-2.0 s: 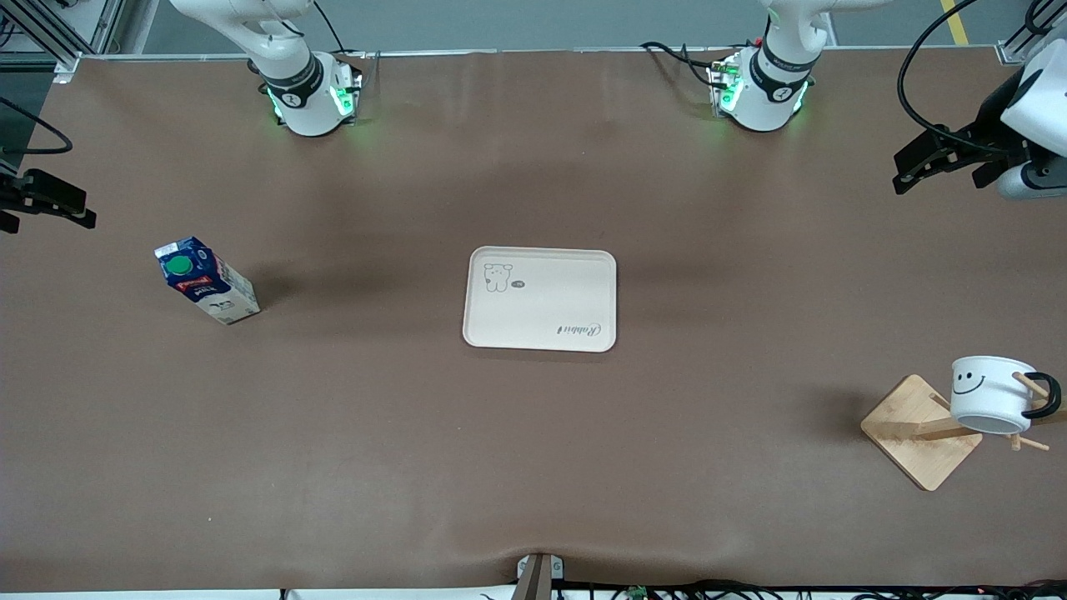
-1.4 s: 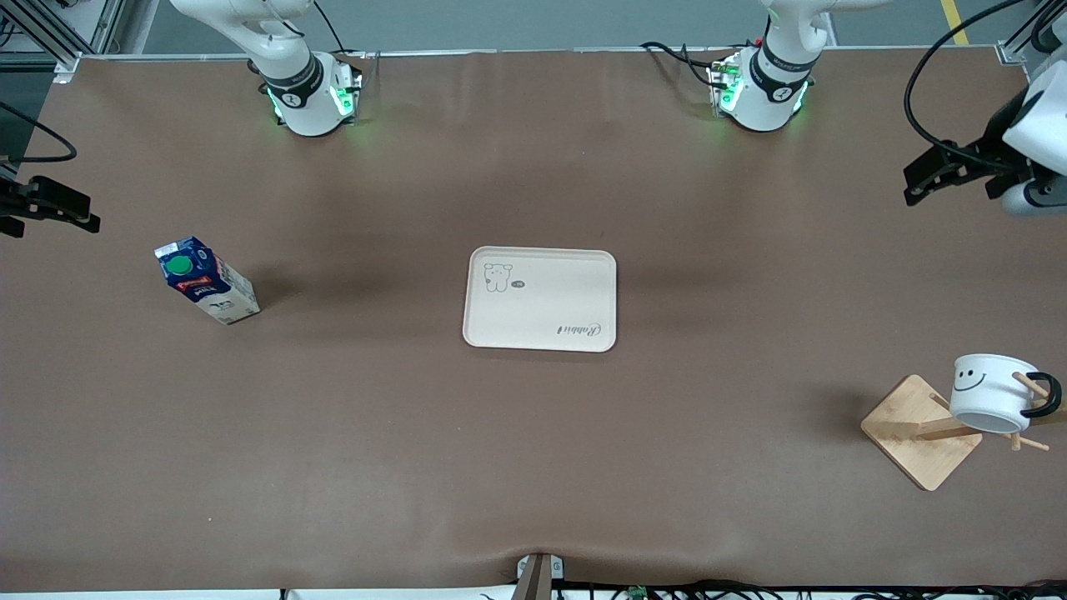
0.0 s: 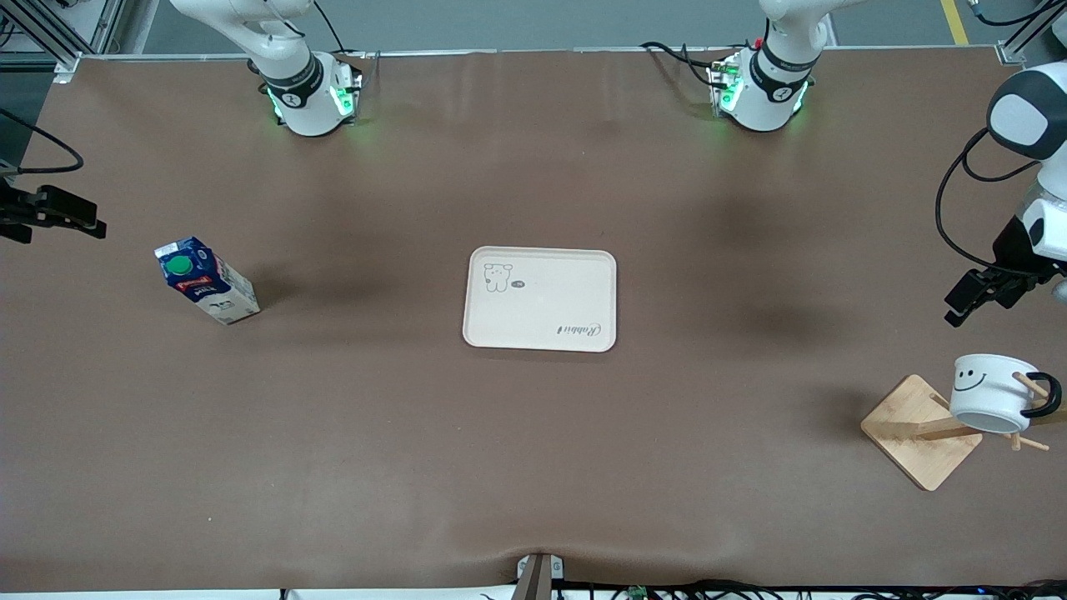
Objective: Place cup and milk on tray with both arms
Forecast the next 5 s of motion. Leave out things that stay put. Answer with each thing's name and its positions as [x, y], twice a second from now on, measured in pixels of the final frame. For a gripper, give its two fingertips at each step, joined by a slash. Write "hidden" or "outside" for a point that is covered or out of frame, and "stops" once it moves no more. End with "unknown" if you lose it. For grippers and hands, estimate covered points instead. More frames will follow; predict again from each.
blue and white milk carton: [207, 280] [207, 280] [207, 280] [207, 280] [207, 280] [207, 280] [207, 280] [207, 280] [207, 280] [191, 285] [157, 295]
white smiley mug: [997, 393] [996, 390] [997, 393] [997, 394] [998, 395] [997, 396] [996, 397] [983, 384] [942, 362] [895, 350] hidden
robot's left gripper: [948, 332]/[995, 316] [965, 346]/[1006, 332] [969, 362]/[1003, 355] [967, 382]/[998, 378] [965, 389]/[990, 388] [952, 392]/[967, 392] [950, 393]/[955, 394] [937, 378]/[942, 379] [903, 353]/[908, 354] [777, 318]/[782, 318] [635, 282]/[639, 281]
robot's right gripper: [33, 236]/[101, 232] [37, 240]/[105, 235] [47, 247]/[114, 242] [58, 253]/[123, 248] [84, 272]/[145, 266] [126, 270]/[181, 260] [141, 283]/[190, 268] [147, 280]/[194, 264] [167, 275]/[211, 259] [172, 277]/[205, 262] [127, 281]/[160, 267]

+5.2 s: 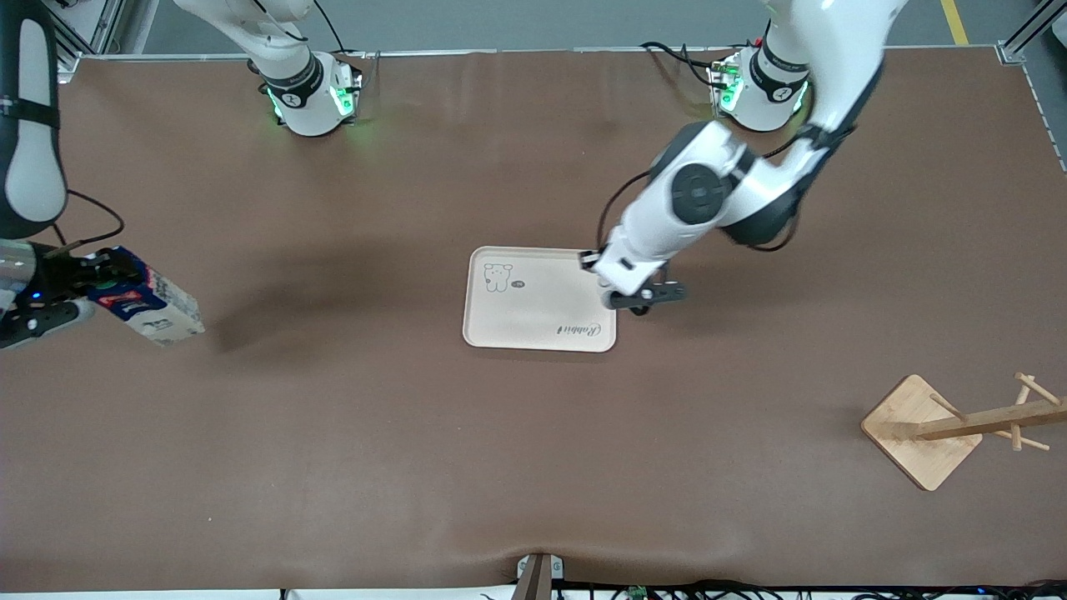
blue and white milk carton: [145, 298] [145, 315] [214, 309] [298, 288] [413, 266] [476, 263] [492, 271] stops
robot's left gripper: [595, 272]/[599, 272] [564, 268]/[568, 267] [565, 276]/[579, 272] [564, 303]/[609, 290] [712, 338]/[767, 322] [851, 317]/[915, 300] [898, 261]/[974, 249] [911, 234]/[987, 226] [889, 200]/[962, 195] [875, 196]/[946, 193] [861, 194]/[932, 193]
robot's right gripper: [103, 291]/[137, 276] [98, 311]/[134, 298] [180, 298]/[215, 293] [273, 276]/[309, 278] [397, 251]/[433, 254] [459, 250]/[493, 250] [479, 263]/[512, 264] [476, 259]/[524, 261] [452, 265]/[504, 269] [299, 287]/[361, 293] [122, 298]/[187, 305]

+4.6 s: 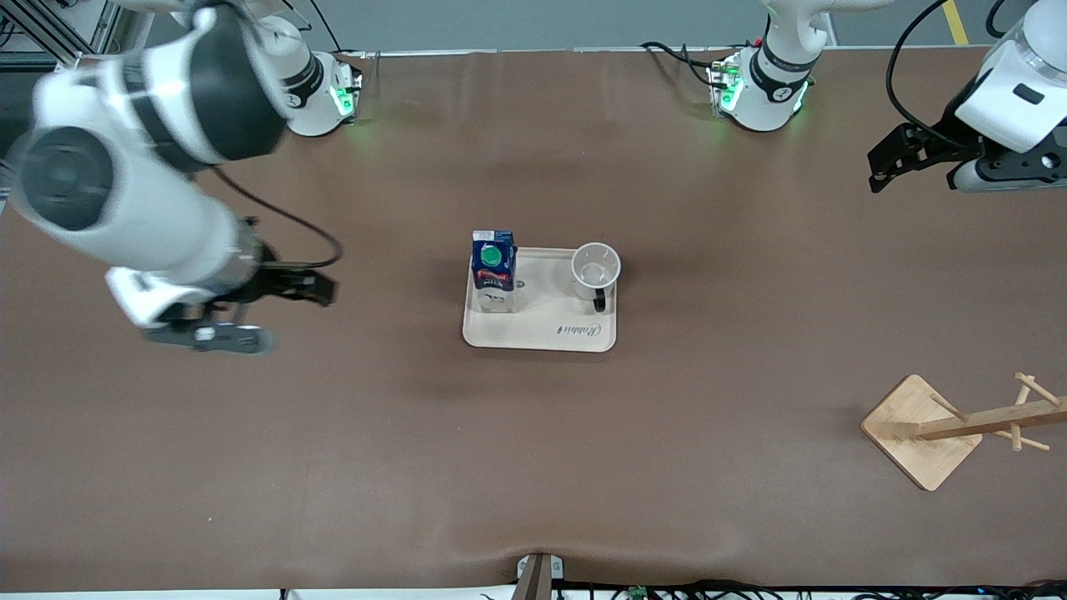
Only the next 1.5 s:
robot's right gripper: [261, 292]/[325, 299] [85, 290]/[150, 297] [76, 237]/[135, 244] [39, 228]/[104, 236]

